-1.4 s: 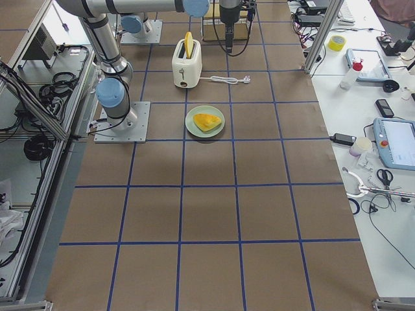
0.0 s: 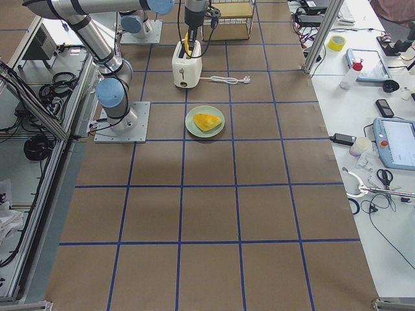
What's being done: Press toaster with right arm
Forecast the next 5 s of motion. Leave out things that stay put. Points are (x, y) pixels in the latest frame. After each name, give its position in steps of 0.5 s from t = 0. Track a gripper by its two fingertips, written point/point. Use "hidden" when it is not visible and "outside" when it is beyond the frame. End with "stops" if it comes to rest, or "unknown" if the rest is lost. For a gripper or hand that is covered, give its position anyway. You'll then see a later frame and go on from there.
toaster lever: (182, 71) (182, 71) (182, 71) (182, 71) (182, 71) (182, 72) (182, 73) (183, 75) (183, 77) stops
black robot gripper: (190, 51)/(192, 51) (187, 58)/(189, 58) (185, 65)/(187, 65) (182, 72)/(184, 72) (181, 72)/(183, 72) (181, 72)/(183, 72) (182, 73)/(184, 73) (182, 75)/(184, 75) (184, 78)/(186, 78) (185, 80)/(187, 80) (186, 81)/(188, 81)

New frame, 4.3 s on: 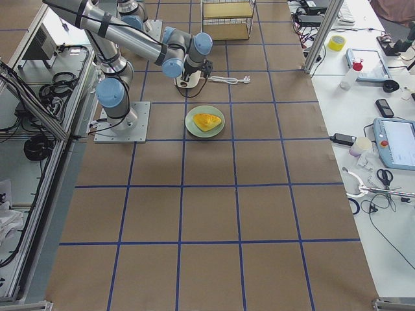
toaster lever: (183, 79) (183, 79) (183, 78) (182, 73) stops
black robot gripper: (185, 80)/(187, 80) (186, 80)/(188, 80) (188, 79)/(190, 79) (195, 69)/(197, 69) (206, 61)/(208, 61) (218, 56)/(220, 56) (224, 55)/(226, 55) (230, 54)/(232, 54) stops

